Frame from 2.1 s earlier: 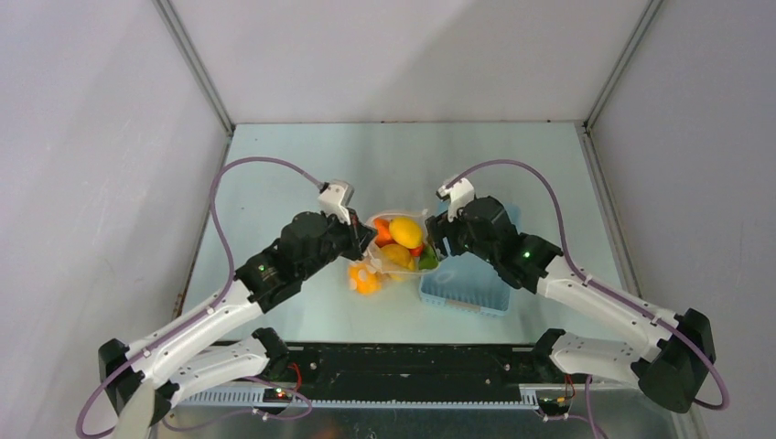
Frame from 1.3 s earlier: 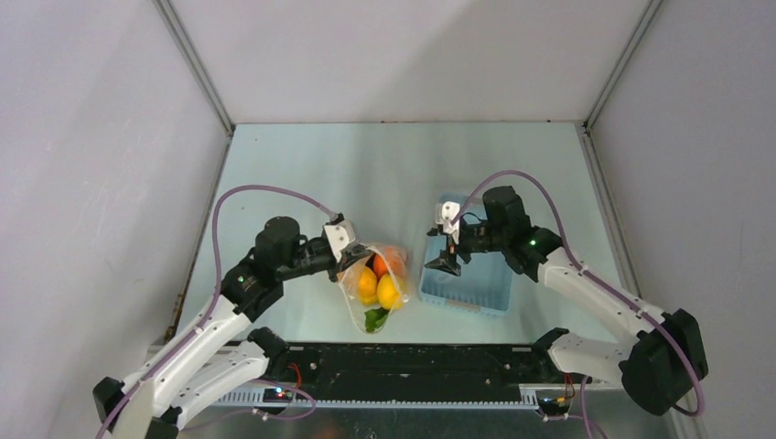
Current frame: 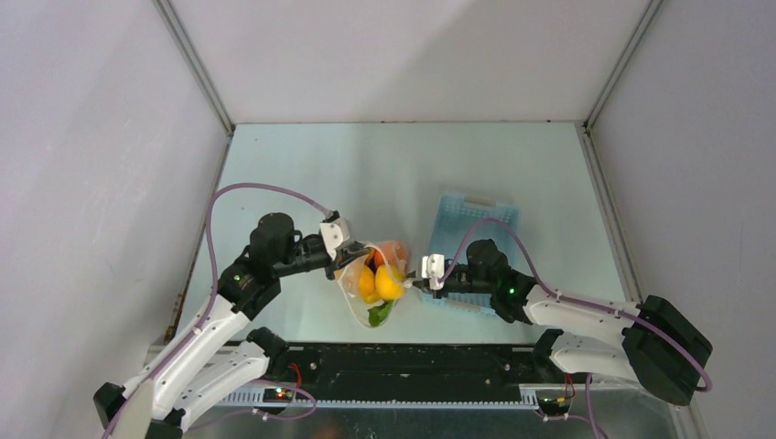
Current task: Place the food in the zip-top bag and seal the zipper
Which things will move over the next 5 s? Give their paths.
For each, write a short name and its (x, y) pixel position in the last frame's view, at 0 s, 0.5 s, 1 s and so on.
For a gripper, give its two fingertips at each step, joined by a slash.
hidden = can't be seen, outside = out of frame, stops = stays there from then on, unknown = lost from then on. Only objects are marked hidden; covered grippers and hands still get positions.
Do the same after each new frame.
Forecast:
clear zip-top bag with toy food: (373, 281) (377, 275) (383, 269) (386, 266) (385, 265) (383, 263) stops
robot's left gripper: (371, 249)/(371, 249) (363, 239)/(365, 242) (339, 229)/(367, 242) (325, 257)/(353, 259) (342, 262)/(355, 261) (323, 251)/(323, 251) (312, 252)/(316, 251) (314, 228)/(346, 235) (396, 222)/(412, 254) (417, 230)/(423, 253) (422, 238)/(425, 252)
robot's right gripper: (402, 281)/(402, 278) (403, 274)/(403, 274) (411, 256)/(411, 256) (415, 253)/(415, 253) (417, 252)/(417, 252) (425, 247)/(425, 247) (420, 254)/(420, 254) stops

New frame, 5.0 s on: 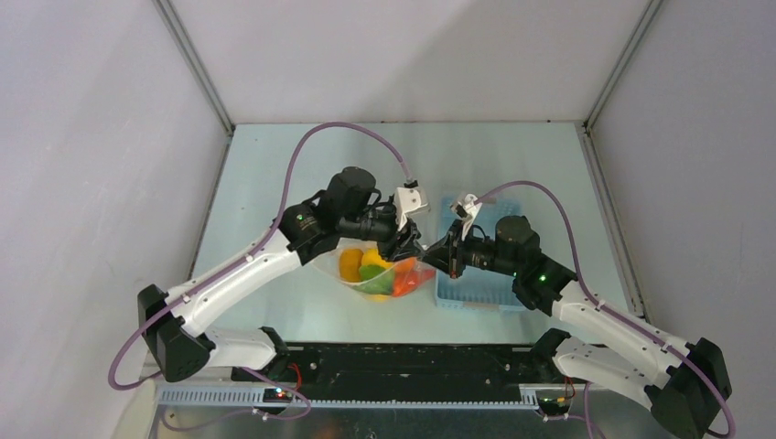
robot's left gripper: (422, 237)/(426, 253) (423, 241)/(425, 249) (426, 247)/(426, 247) (415, 248)/(415, 248) (415, 251)/(415, 251) (417, 259)/(417, 259) (417, 253)/(417, 253) (413, 248)/(413, 248) (410, 249)/(410, 249) (393, 230)/(410, 262) (409, 241)/(416, 260)

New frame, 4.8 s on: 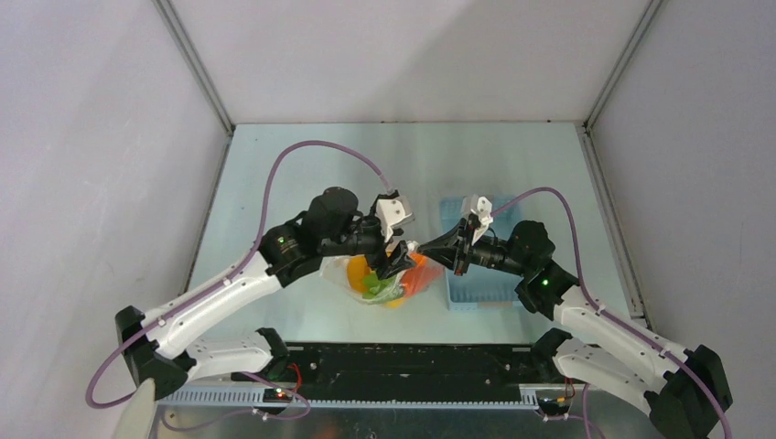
clear zip-top bag with toy food: (384, 270) (385, 272) (385, 276) (383, 278) (382, 278) (385, 278) (388, 280) (391, 283) (395, 285) stops
robot's left gripper: (404, 234)/(416, 263) (413, 245)/(418, 258) (418, 254)/(418, 254) (415, 265)/(415, 265) (406, 271)/(406, 271) (407, 272)/(407, 272) (412, 262)/(412, 262) (412, 243)/(408, 277) (412, 244)/(413, 265) (412, 250)/(412, 253) (408, 254)/(408, 254)
robot's right gripper: (417, 248)/(417, 248) (416, 248)/(416, 248) (417, 250)/(417, 250) (428, 289)/(432, 250) (419, 290)/(417, 248) (402, 285)/(396, 249) (397, 270)/(397, 267) (398, 271)/(398, 271) (399, 268)/(399, 268) stops

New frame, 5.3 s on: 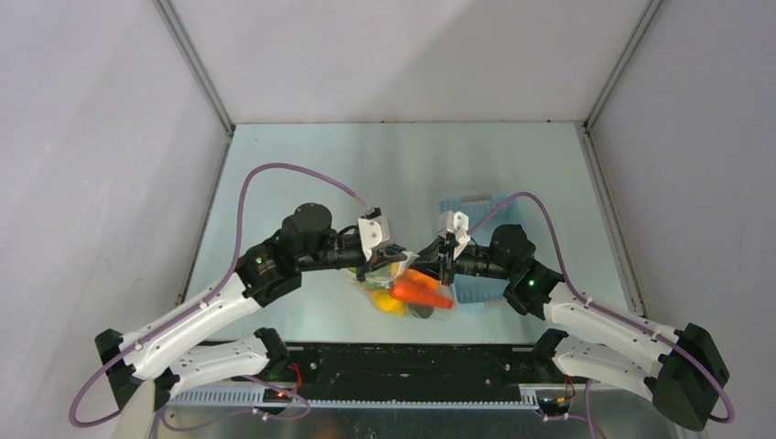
robot's right gripper: (403, 261)/(403, 261) (403, 255)/(403, 255) (405, 262)/(407, 253) (412, 278)/(414, 258) (409, 265)/(410, 253) (410, 254)/(410, 254) (416, 247)/(416, 247) stops

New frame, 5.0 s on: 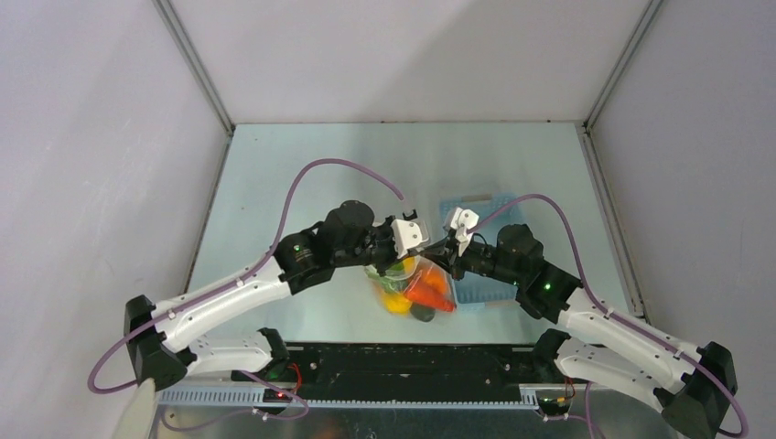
clear zip-top bag with toy food: (410, 281) (407, 273) (424, 272) (427, 276) (429, 279) (431, 280) (432, 280) (432, 280) (433, 281) (425, 282) (383, 257)
robot's left gripper: (417, 251)/(417, 251) (398, 251)/(402, 262) (372, 227)/(392, 265) (392, 224)/(406, 264) (410, 232)/(414, 261) (418, 248)/(419, 260) (419, 257)/(419, 257) (420, 250)/(420, 250) (417, 257)/(417, 257) (404, 262)/(404, 262) (381, 219)/(381, 219)
robot's right gripper: (419, 251)/(419, 251) (416, 242)/(416, 242) (418, 239)/(418, 239) (422, 244)/(422, 244) (420, 251)/(420, 251) (420, 252)/(420, 252) (419, 253)/(419, 253) (421, 250)/(421, 250) (422, 251)/(422, 251) (425, 242)/(426, 241) (418, 258)/(433, 220)

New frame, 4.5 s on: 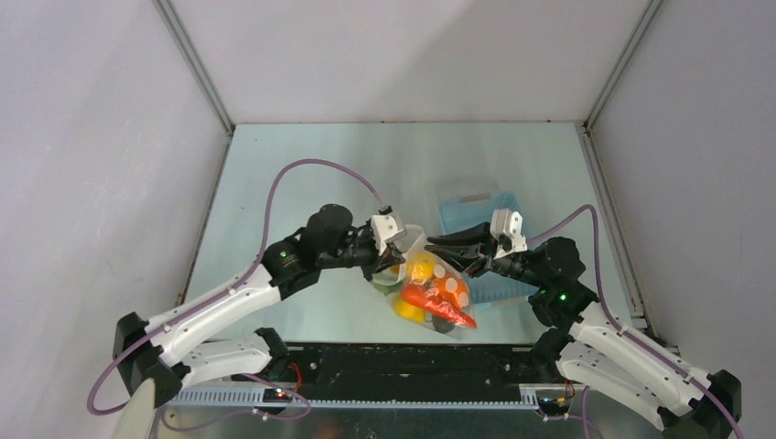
clear zip-top bag with toy food: (424, 283) (379, 254) (348, 232) (359, 244) (355, 254) (355, 258) (363, 262) (386, 268) (407, 275) (415, 280) (420, 289)
robot's left gripper: (404, 258)/(404, 258) (379, 216)/(379, 216) (351, 187)/(351, 187) (341, 184)/(341, 184) (344, 199)/(344, 199) (336, 206)/(336, 206) (337, 206)/(337, 206) (313, 208)/(346, 190) (342, 218)/(373, 240) (379, 228)/(391, 263) (399, 262)/(398, 277)
robot's right gripper: (425, 244)/(426, 239) (418, 257)/(432, 220) (403, 252)/(420, 221) (391, 233)/(413, 203) (361, 238)/(374, 199) (348, 239)/(361, 203) (348, 226)/(348, 226) (370, 229)/(370, 229) (395, 243)/(395, 243) (404, 252)/(404, 252) (407, 262)/(407, 262)

